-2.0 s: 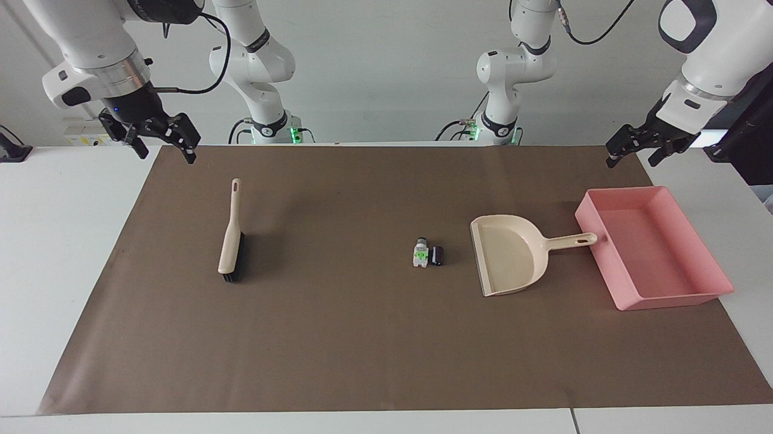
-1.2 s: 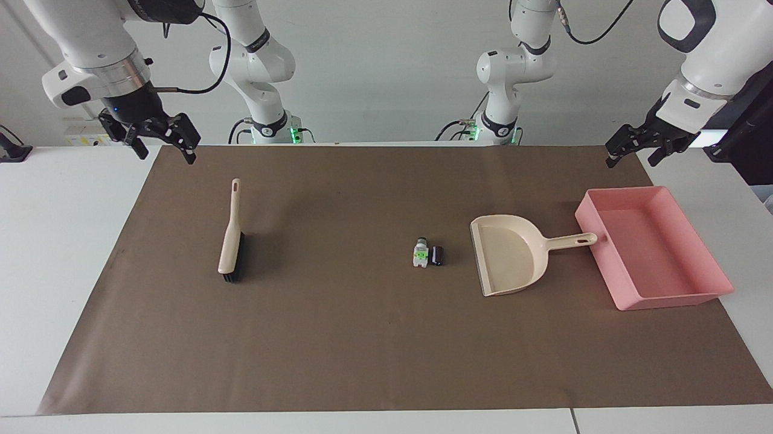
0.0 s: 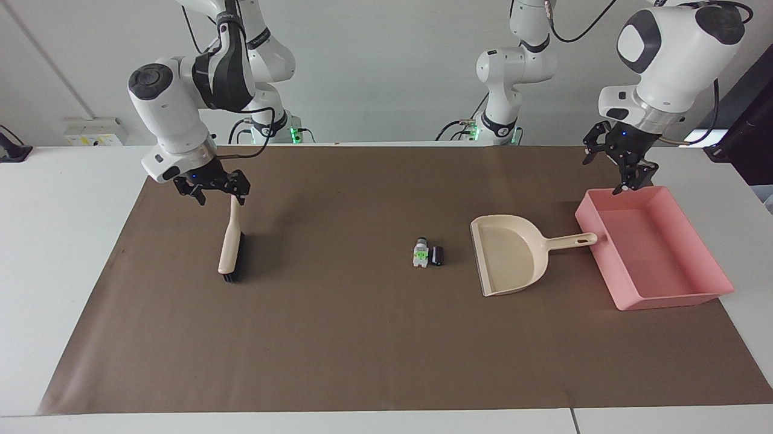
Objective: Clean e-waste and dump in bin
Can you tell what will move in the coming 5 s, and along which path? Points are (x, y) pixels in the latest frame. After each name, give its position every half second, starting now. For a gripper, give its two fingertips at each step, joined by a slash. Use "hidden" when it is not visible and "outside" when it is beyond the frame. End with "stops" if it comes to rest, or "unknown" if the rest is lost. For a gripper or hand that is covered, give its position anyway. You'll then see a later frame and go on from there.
beige hand brush: (231, 237) (231, 237) (231, 237) (231, 237) (231, 237) (231, 237) (231, 237) (237, 236) (276, 233) (337, 243) (385, 247)
beige dustpan: (517, 252) (517, 252) (517, 252) (517, 252) (517, 253) (512, 253) (498, 247) (493, 247) (488, 245) stops
robot's left gripper: (590, 164)/(618, 191) (565, 197)/(586, 224) (552, 226)/(570, 253) (546, 228)/(560, 255) (550, 239)/(557, 251) (554, 241)/(559, 250) (535, 232)/(539, 242) (529, 234)/(532, 244) (524, 231)/(527, 241) stops
robot's right gripper: (205, 204)/(241, 204) (220, 212)/(252, 210) (225, 208)/(255, 206) (222, 208)/(252, 205) (224, 208)/(250, 206) (228, 208)/(247, 207) (233, 208)/(243, 208) (234, 206)/(243, 206) (271, 202)/(281, 201) (321, 212)/(330, 210) (370, 219)/(379, 218)

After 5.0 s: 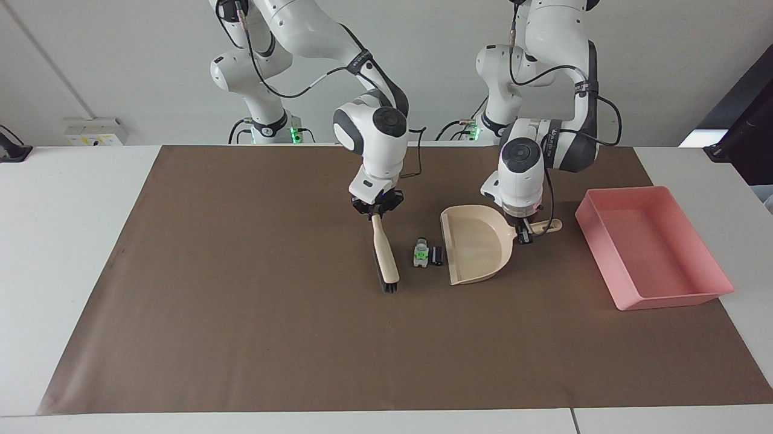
beige hand brush: (384, 247) (404, 243) (411, 238) (436, 226) (459, 214) (439, 208) (377, 193) (291, 219) (232, 239) (214, 244) (211, 244)
beige dustpan: (484, 242) (484, 242) (484, 242) (487, 242) (494, 242) (497, 242) (495, 241) (497, 243) (505, 240) (556, 228) (623, 212)
green and white electronic component: (420, 253) (421, 253) (426, 251) (449, 242) (476, 235) (483, 234) (481, 234) (484, 235) (489, 230) (539, 219) (605, 204)
black capacitor: (437, 256) (437, 256) (440, 256) (457, 259) (480, 263) (490, 263) (485, 261) (486, 262) (492, 257) (556, 250) (631, 236)
robot's left gripper: (520, 231)/(523, 241) (520, 231)/(523, 241) (520, 231)/(523, 241) (524, 231)/(527, 241) (530, 231)/(534, 241) (532, 230)/(536, 240) (531, 230)/(534, 240) (536, 231)/(539, 241) (537, 231)/(541, 241) (588, 220)/(593, 230) (670, 199)/(679, 209)
robot's right gripper: (370, 219)/(378, 218) (394, 210)/(402, 209) (391, 213)/(399, 212) (422, 198)/(430, 196) (450, 183)/(458, 181) (446, 179)/(454, 177) (379, 152)/(389, 151) (292, 186)/(301, 186) (231, 205)/(240, 205) (217, 214)/(226, 214) (216, 211)/(225, 211)

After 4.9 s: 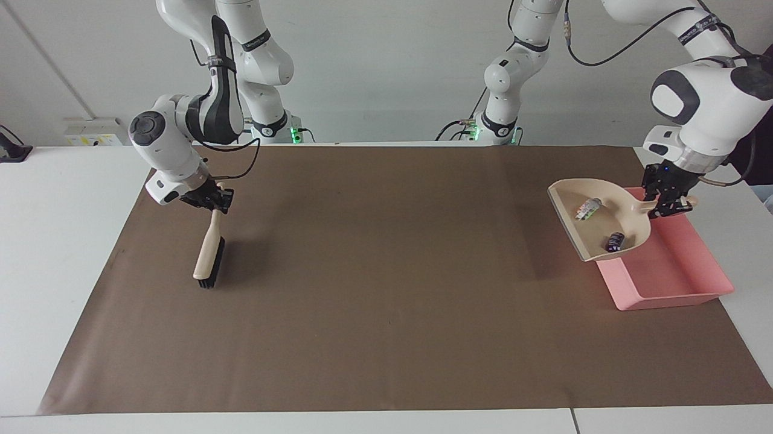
beige dustpan: (606, 217) (664, 202) (691, 201) (701, 199) (698, 197) (647, 205) (551, 221) (495, 231) (483, 232) stops
green and white electronic component: (588, 209) (644, 194) (664, 192) (635, 203) (610, 213) (604, 217) stops
black capacitor: (615, 242) (671, 220) (664, 204) hidden hidden hidden hidden hidden hidden hidden hidden
robot's left gripper: (647, 207)/(654, 216) (706, 184)/(715, 193) (738, 176)/(747, 185) (761, 172)/(769, 183) (758, 162)/(767, 173) (702, 182)/(709, 192) (593, 208)/(597, 219) (522, 223)/(524, 233) (519, 229)/(520, 239) (538, 203)/(552, 228) (551, 193)/(586, 195)
robot's right gripper: (216, 212)/(224, 212) (217, 210)/(226, 210) (218, 209)/(228, 209) (205, 208)/(236, 206) (201, 210)/(237, 209) (188, 183)/(229, 184) (157, 143)/(200, 147) (151, 146)/(194, 150) (152, 140)/(195, 144) (151, 148)/(196, 152) (156, 157)/(201, 160)

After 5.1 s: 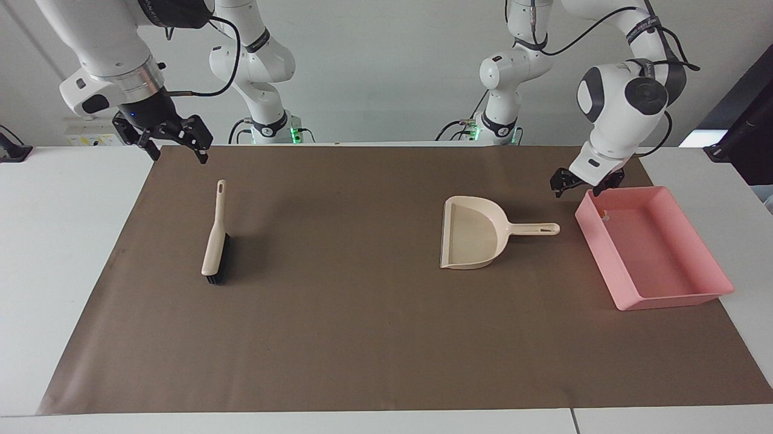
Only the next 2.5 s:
robot's left gripper: (560, 195)/(595, 193) (581, 193)/(618, 190) (615, 167)/(653, 164) (626, 159)/(663, 156) stops

